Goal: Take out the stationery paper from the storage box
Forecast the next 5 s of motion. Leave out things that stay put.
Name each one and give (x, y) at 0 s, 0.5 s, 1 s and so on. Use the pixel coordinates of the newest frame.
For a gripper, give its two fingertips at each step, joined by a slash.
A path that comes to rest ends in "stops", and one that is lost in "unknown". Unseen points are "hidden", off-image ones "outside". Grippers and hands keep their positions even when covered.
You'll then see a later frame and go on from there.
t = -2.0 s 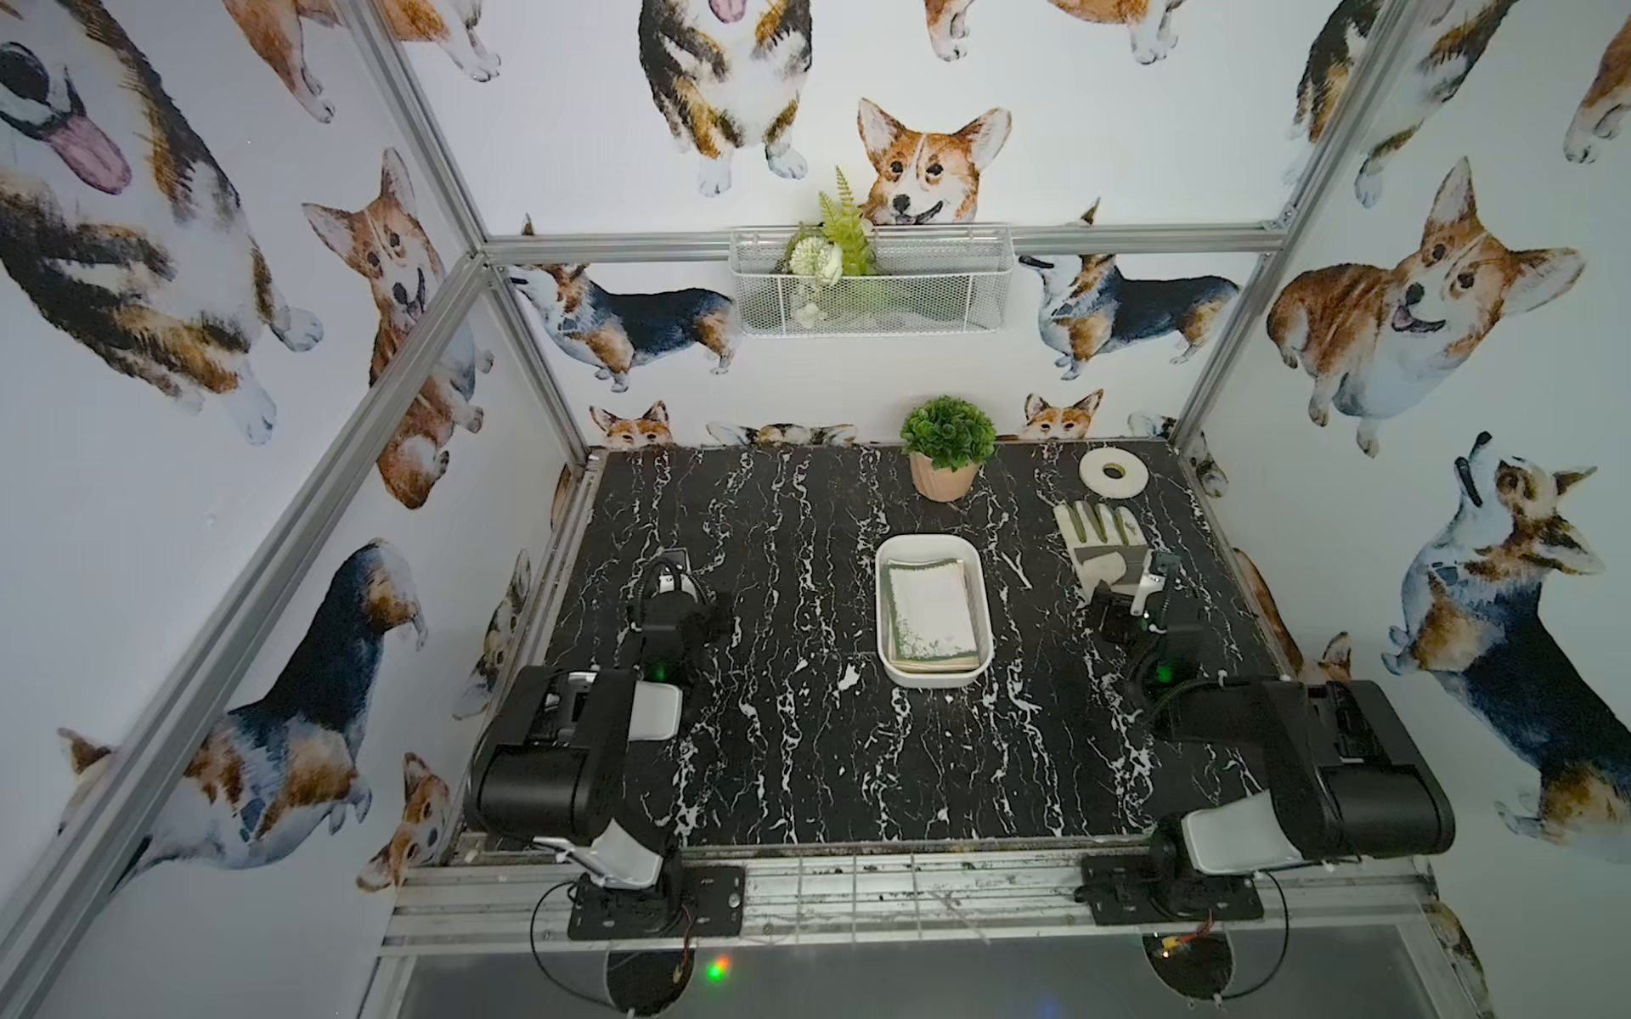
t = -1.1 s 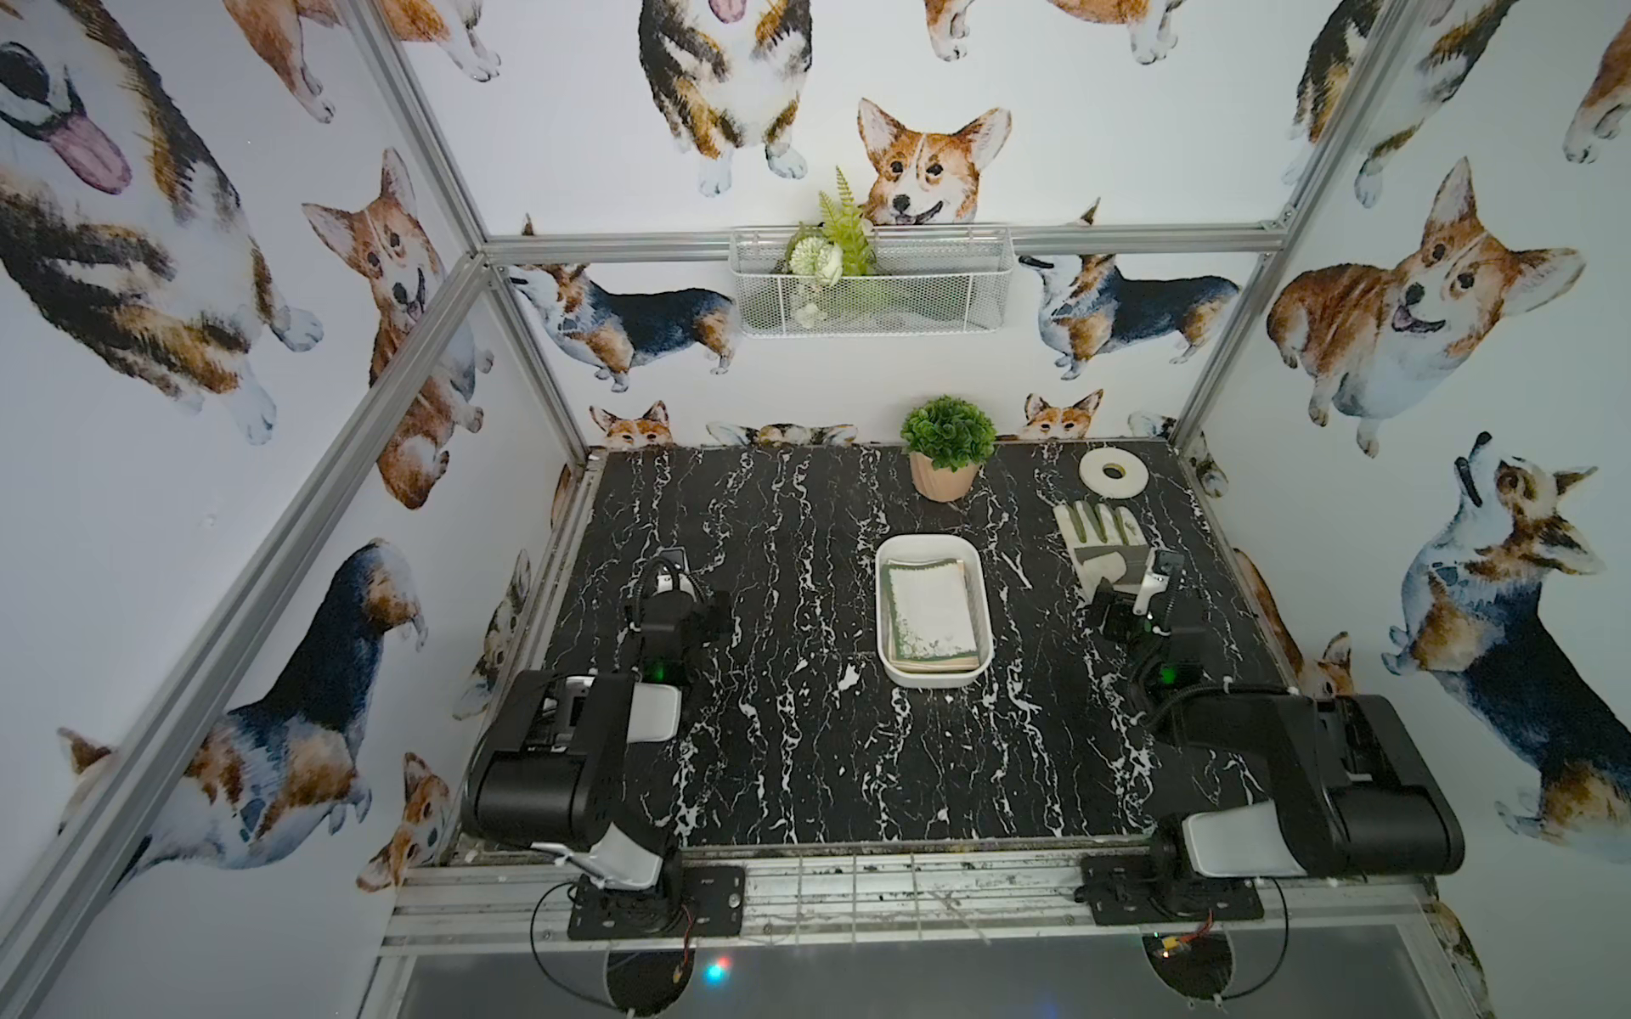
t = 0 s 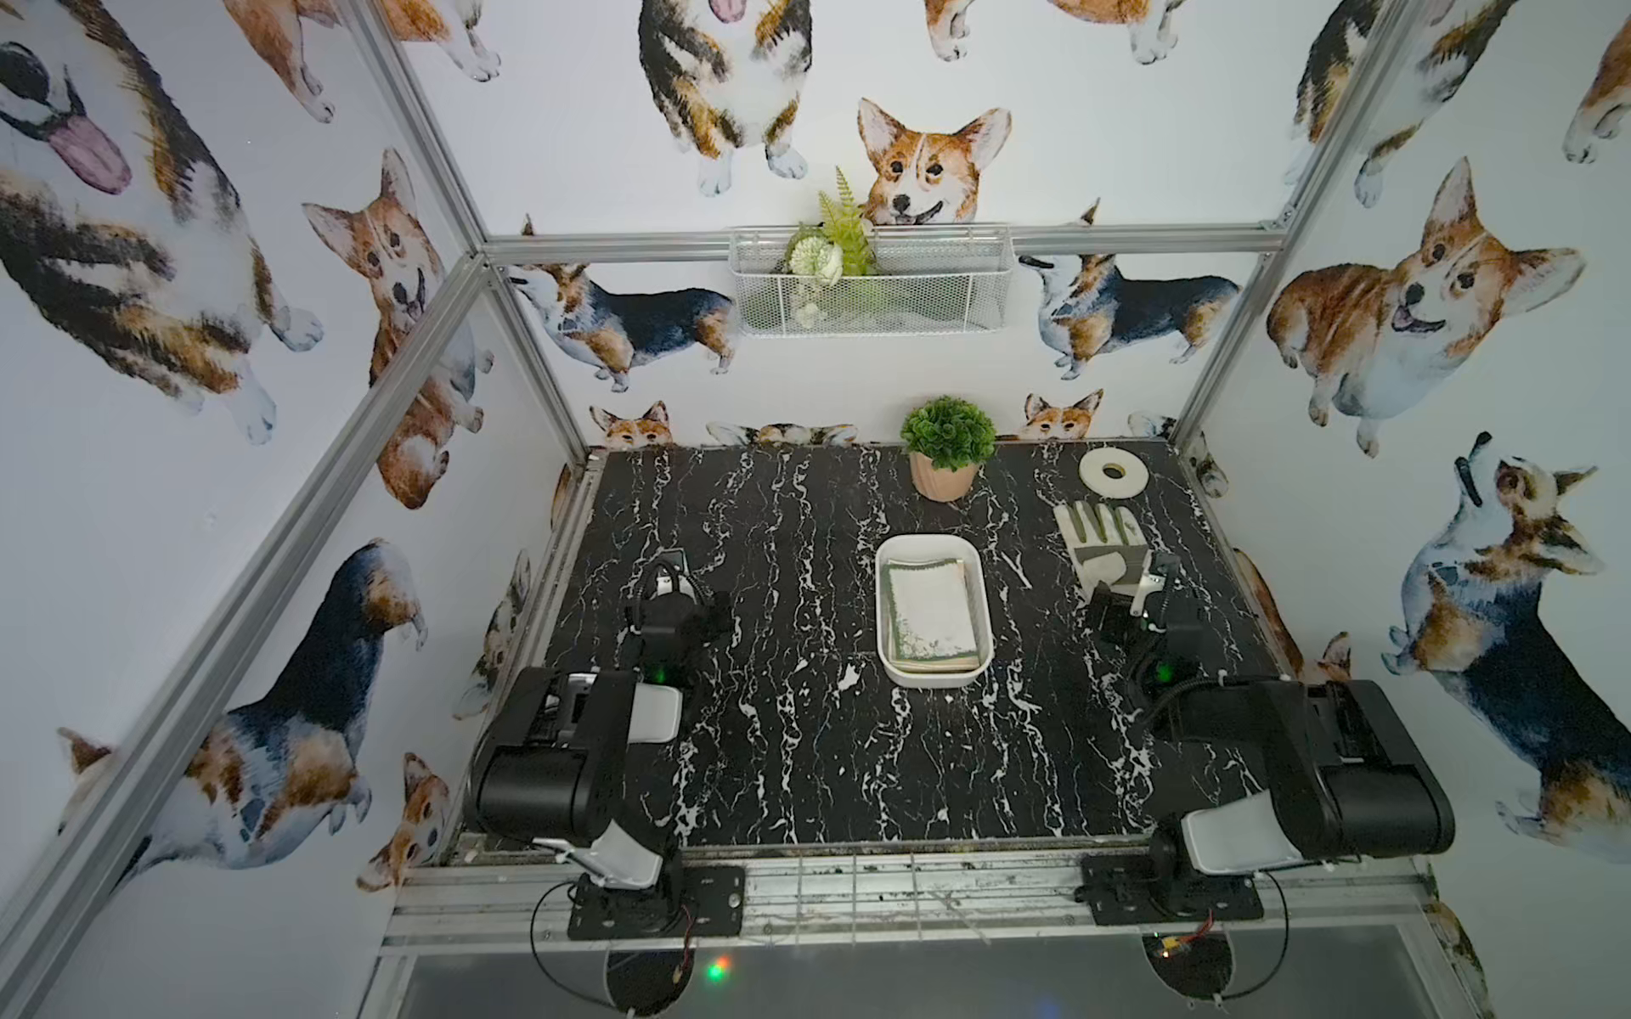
robot's left gripper: (649, 590)/(712, 583) (649, 590)/(712, 583) (649, 587)/(710, 581) (584, 508)/(655, 483) (618, 503)/(678, 489) (707, 531)/(759, 528) (708, 551)/(760, 547) (705, 558)/(757, 554) stops
robot's right gripper: (1102, 585)/(1167, 598) (1102, 585)/(1167, 597) (1101, 585)/(1166, 597) (1169, 504)/(1239, 525) (1100, 499)/(1151, 504) (1010, 524)/(1045, 525) (938, 578)/(970, 572) (928, 587)/(961, 579) (931, 586)/(965, 577) (936, 593)/(968, 584) (949, 592)/(953, 591)

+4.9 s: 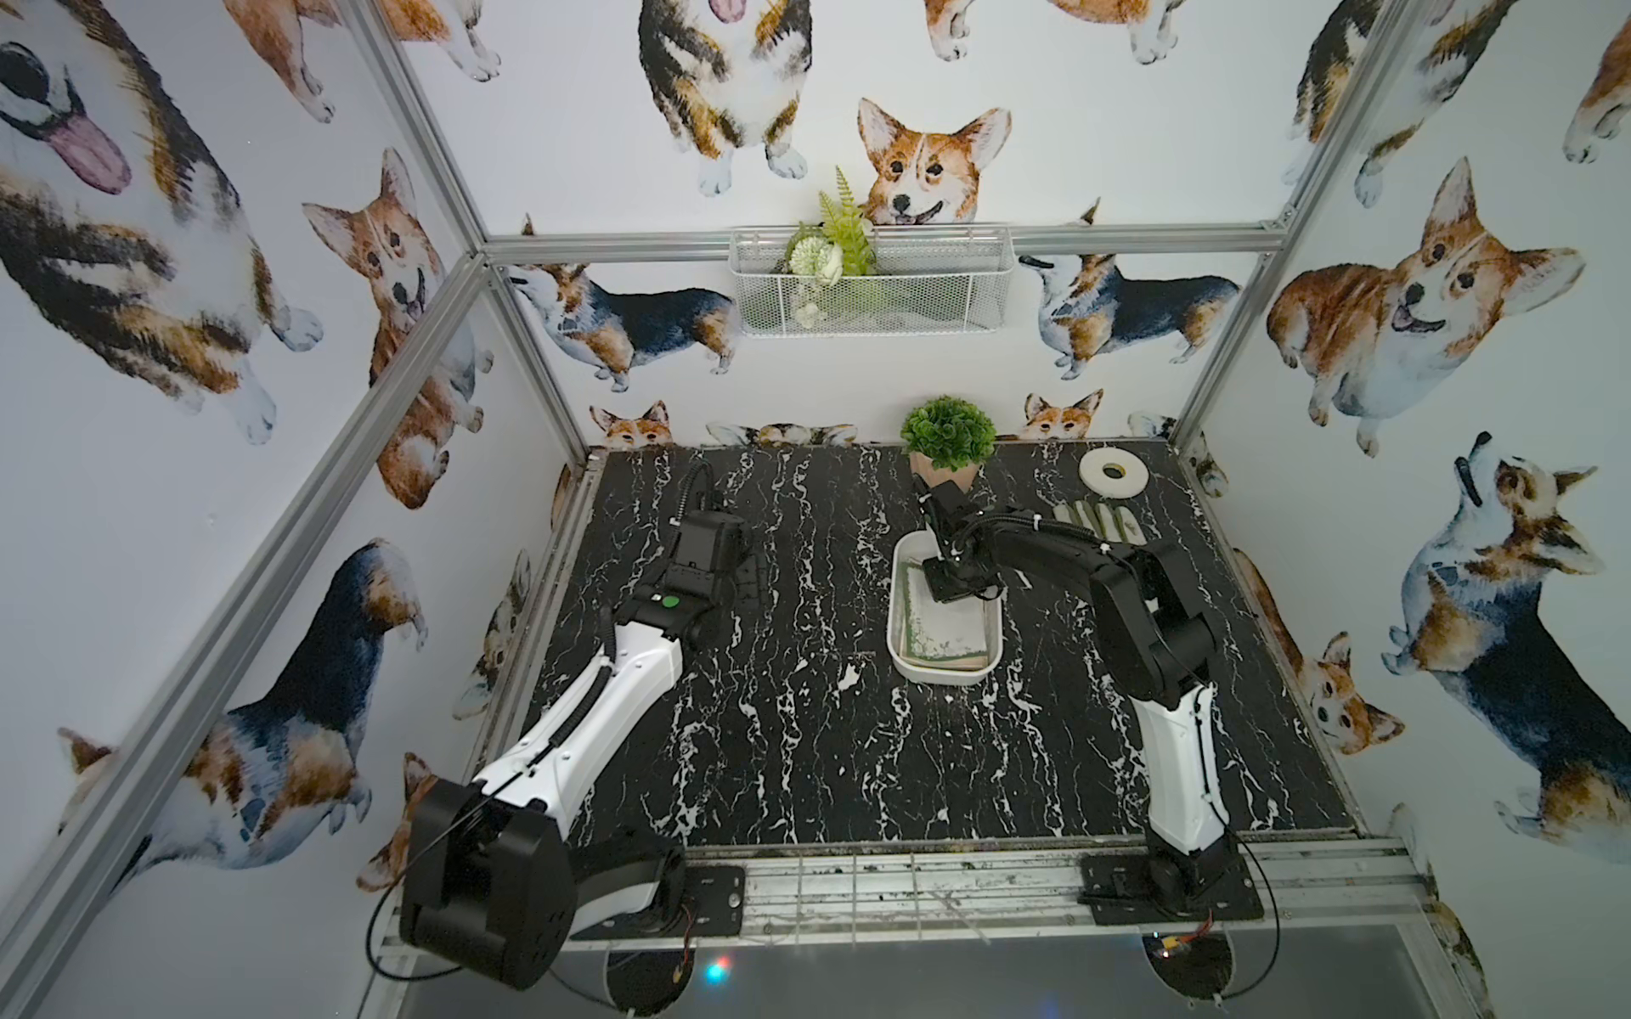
green-bordered white paper: (945, 611) (945, 611) (945, 611) (953, 611) (953, 609) (958, 606) (967, 592) (964, 565) (951, 556) (948, 555) (933, 545)
robot's left gripper: (703, 570)/(756, 567) (703, 570)/(755, 567) (705, 570)/(757, 567) (706, 573)/(758, 569) (707, 574)/(758, 570) (710, 572)/(761, 568) (777, 563)/(816, 555) (859, 547)/(866, 534) (917, 542)/(921, 533) (937, 537)/(937, 537) (936, 528)/(936, 528)
robot's right gripper: (945, 593)/(958, 590) (952, 580)/(955, 580) (939, 582)/(977, 572) (946, 591)/(987, 579) (947, 593)/(982, 586) (965, 580)/(978, 578) (977, 558)/(980, 557) (972, 529)/(976, 529) (962, 519)/(966, 519) (959, 518)/(965, 518) (967, 519)/(1013, 522)

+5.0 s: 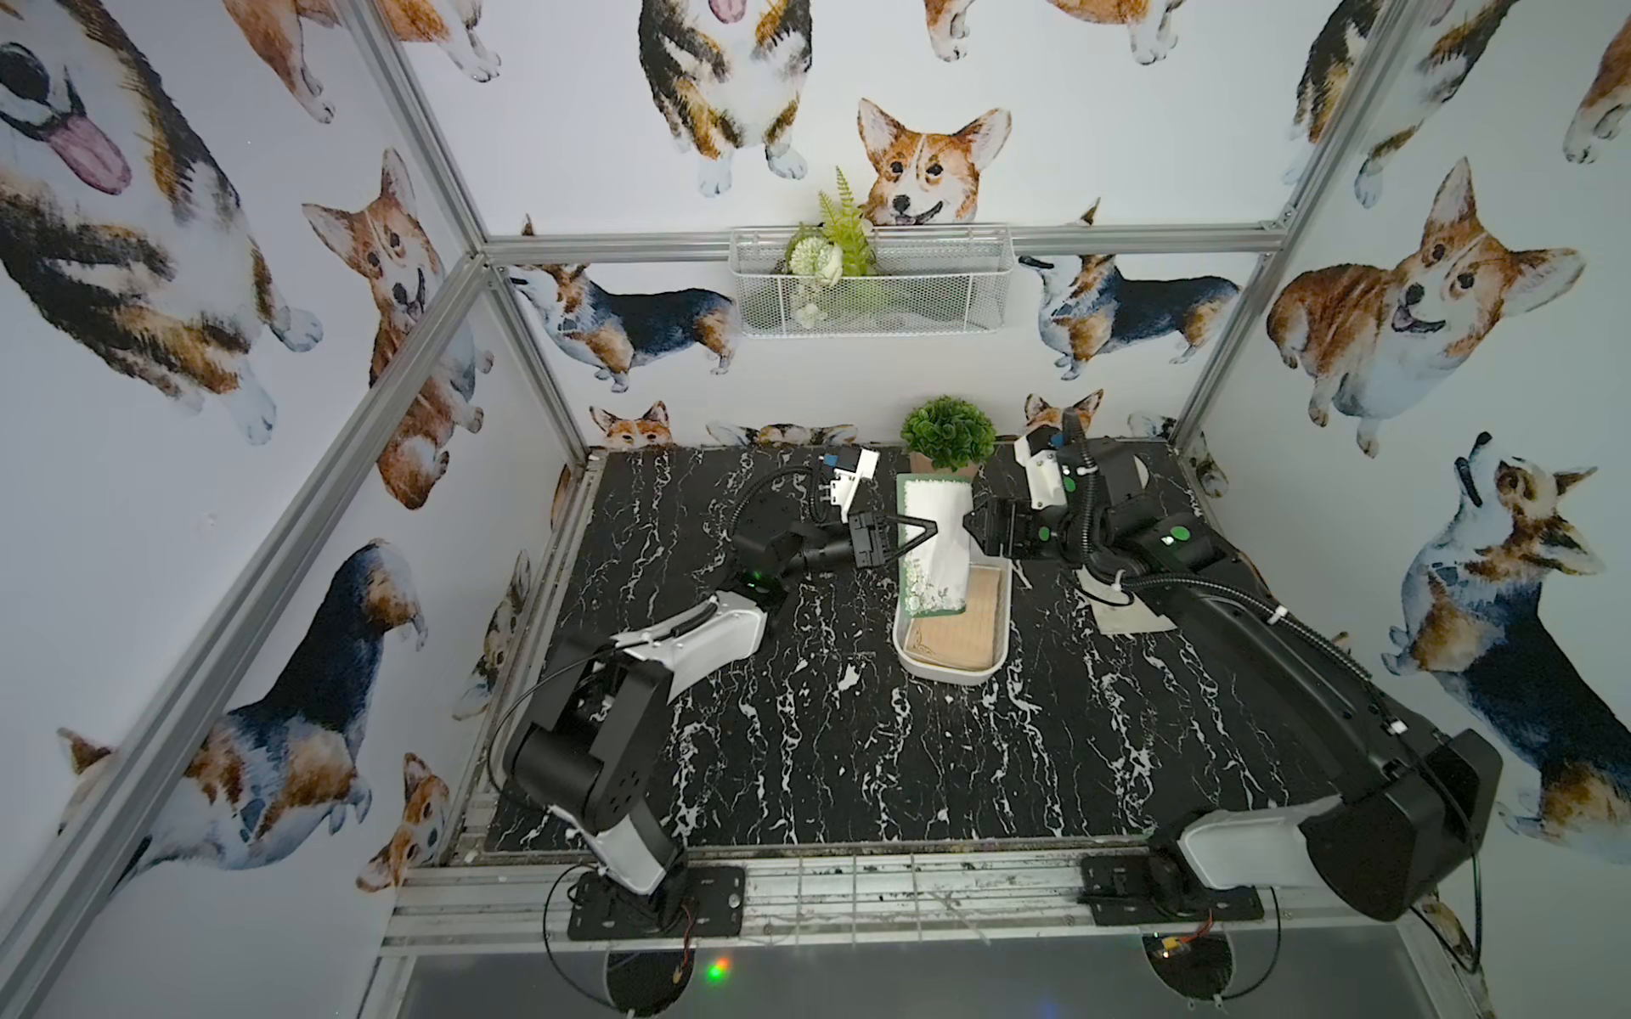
green-bordered white paper: (933, 545) (948, 548) (942, 558) (936, 568) (930, 578) (838, 563) (799, 602) (783, 631) stops
robot's left gripper: (936, 528)/(936, 528) (941, 529)/(940, 529) (938, 525)/(938, 525) (926, 539)/(926, 539) (916, 560)/(916, 560) (834, 540)/(835, 540) (785, 585)/(786, 585) (766, 610)/(777, 608) (721, 605)/(756, 600) (714, 603)/(751, 597) (725, 593)/(761, 586)
robot's right gripper: (967, 519)/(1013, 522) (990, 482)/(981, 489) (983, 505)/(966, 500) (972, 518)/(971, 518) (978, 523)/(969, 518) (978, 529)/(1000, 530) (988, 597)/(1029, 604) (995, 631)/(1029, 634) (1004, 630)/(1013, 631) (1005, 611)/(1025, 609) (971, 578)/(1006, 573)

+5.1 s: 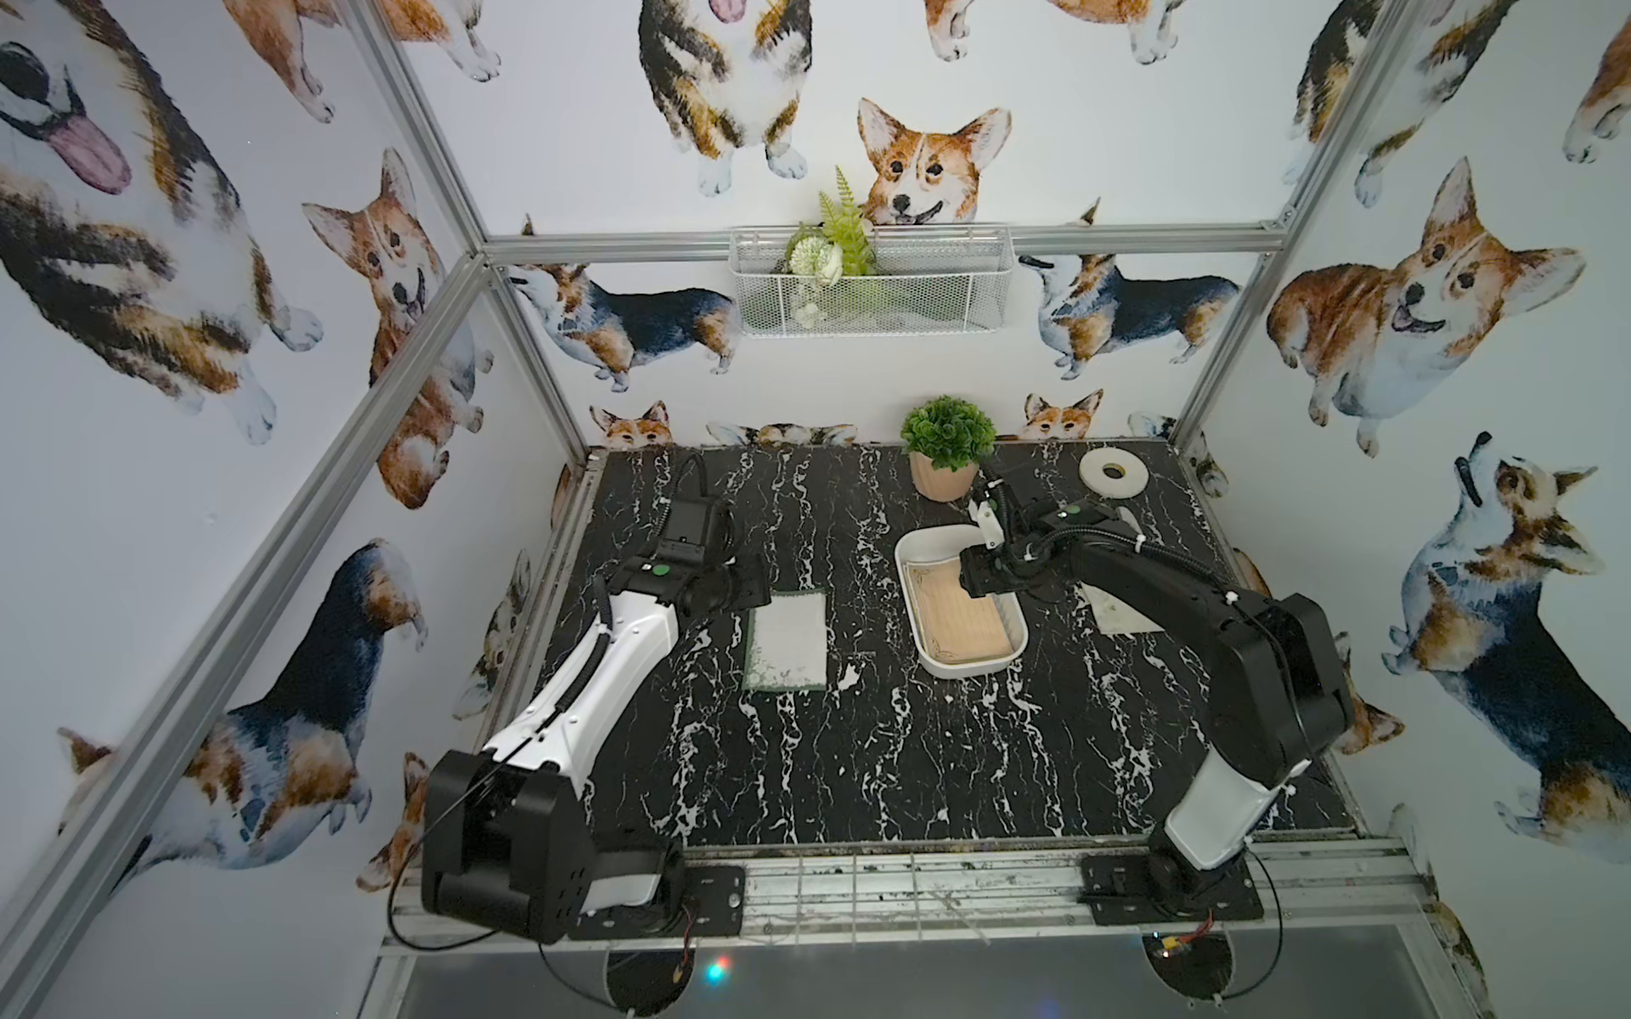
beige stationery paper: (958, 609) (964, 609) (968, 609) (968, 609) (968, 599) (964, 568) (947, 568) (940, 568) (926, 565) (936, 554) (946, 543)
robot's left gripper: (730, 588)/(768, 581) (738, 580)/(776, 572) (738, 583)/(776, 575) (737, 582)/(776, 575) (744, 582)/(782, 575) (822, 570)/(848, 561) (873, 558)/(899, 553) (898, 562)/(905, 560) (902, 552)/(902, 552) (908, 539)/(908, 539) (911, 523)/(911, 523)
robot's right gripper: (961, 583)/(997, 578) (956, 592)/(995, 583) (955, 607)/(994, 600) (965, 603)/(981, 600) (978, 581)/(980, 580) (980, 547)/(983, 547) (963, 546)/(966, 546) (957, 549)/(959, 549) (946, 556)/(982, 553) (957, 526)/(962, 542) (953, 519)/(943, 521)

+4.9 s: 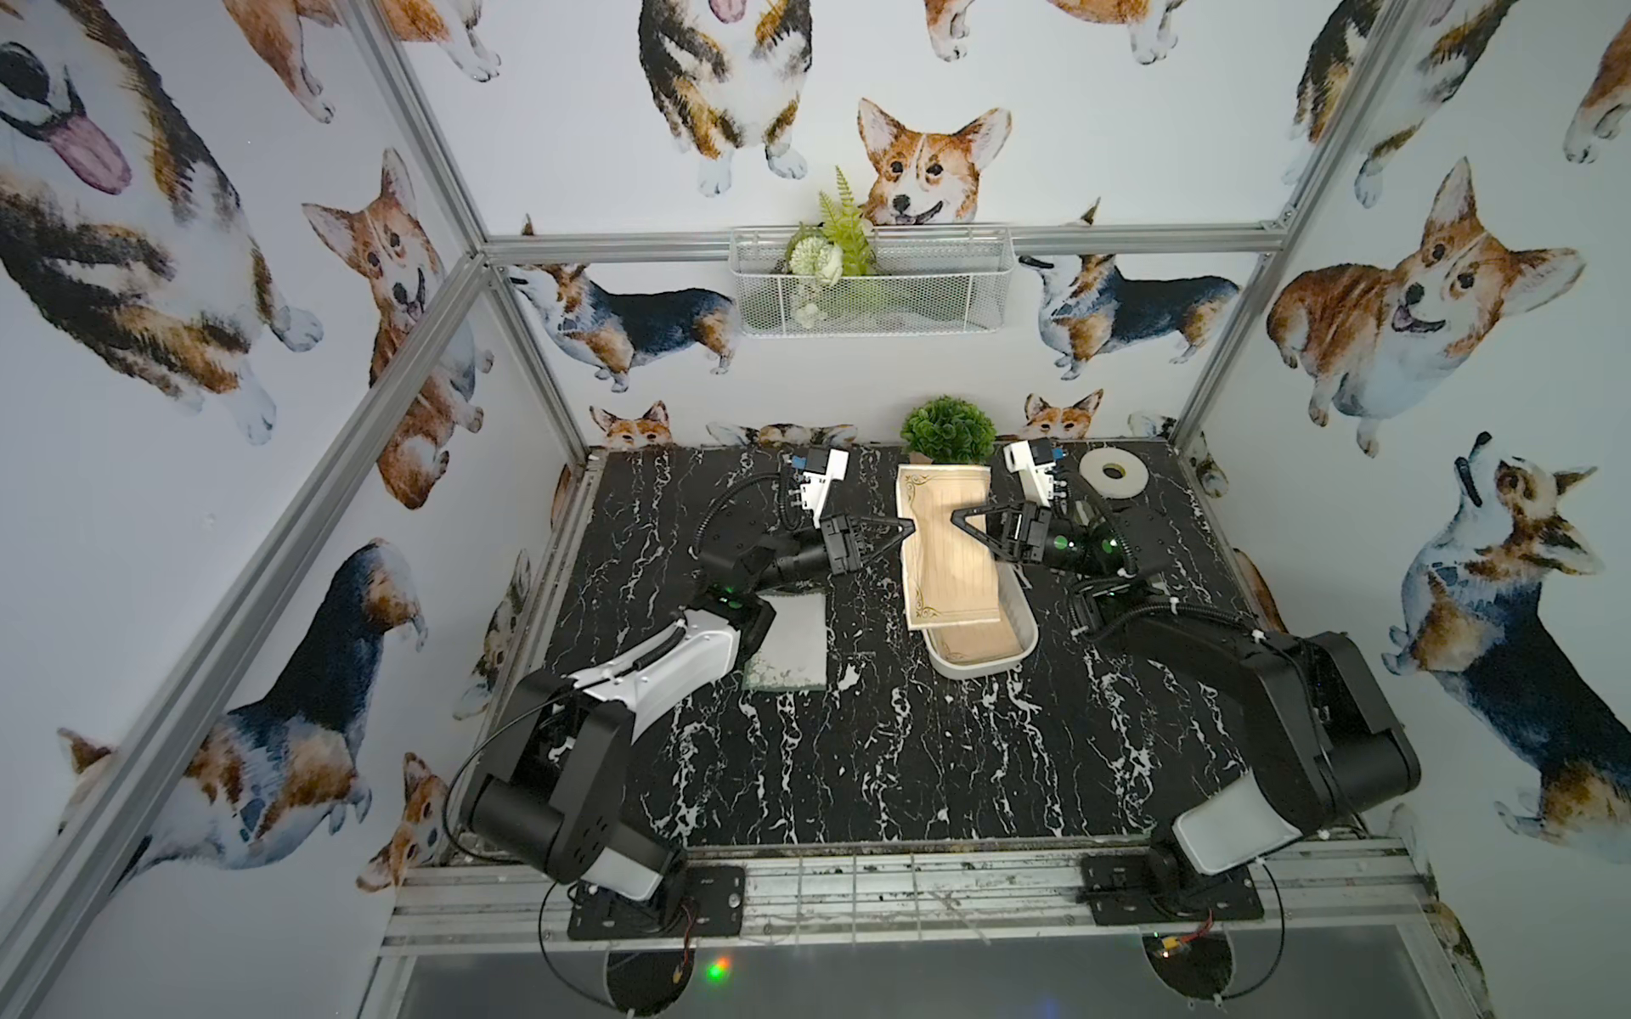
beige stationery paper: (948, 545) (940, 538) (935, 545) (860, 554) (804, 588) (797, 622) (793, 634) stops
robot's left gripper: (912, 525)/(912, 525) (899, 518)/(900, 518) (892, 528)/(892, 528) (810, 535)/(810, 535) (786, 578)/(786, 577) (766, 599)/(776, 595) (703, 608)/(738, 593) stops
robot's right gripper: (952, 517)/(941, 520) (955, 519)/(953, 519) (957, 520)/(956, 520) (953, 533)/(960, 535) (958, 561)/(985, 566) (958, 586)/(996, 587) (956, 590)/(998, 586) (957, 606)/(1001, 595) (958, 616)/(1002, 605) (962, 615)/(988, 609) (980, 593)/(982, 593)

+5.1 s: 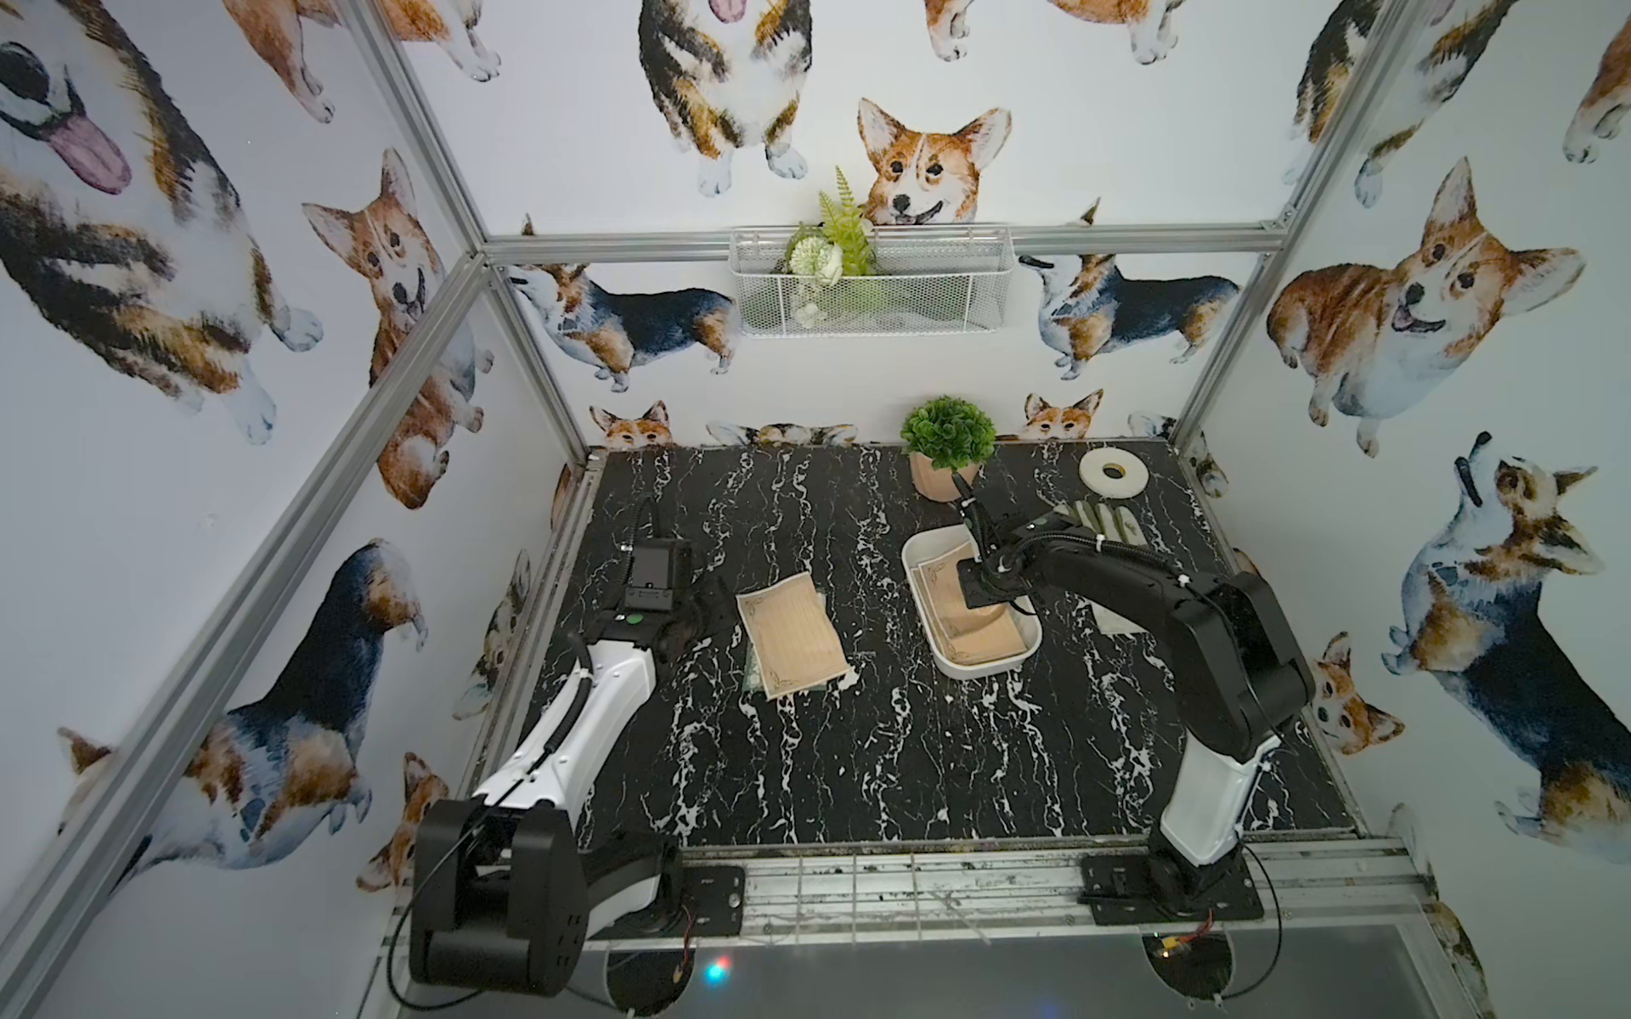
beige stationery paper: (968, 591) (976, 548) (958, 553) (949, 551) (938, 552) (928, 553) (928, 558) (925, 563) (919, 567) (850, 564) (808, 594)
robot's left gripper: (700, 613)/(735, 598) (797, 579)/(817, 564) (882, 562)/(901, 553) (912, 566)/(928, 558) (924, 550)/(925, 549) (903, 543)/(903, 544) (902, 547)/(902, 547) (900, 549)/(900, 549) (895, 555)/(895, 555) (844, 548)/(844, 548) (784, 605)/(785, 604)
robot's right gripper: (981, 590)/(983, 590) (992, 554)/(995, 554) (977, 560)/(980, 560) (965, 557)/(968, 557) (953, 556)/(984, 553) (982, 553)/(1016, 554) (948, 546)/(953, 540) (940, 553)/(940, 553) (943, 557)/(944, 557) (941, 558)/(965, 554) (951, 588)/(996, 586)

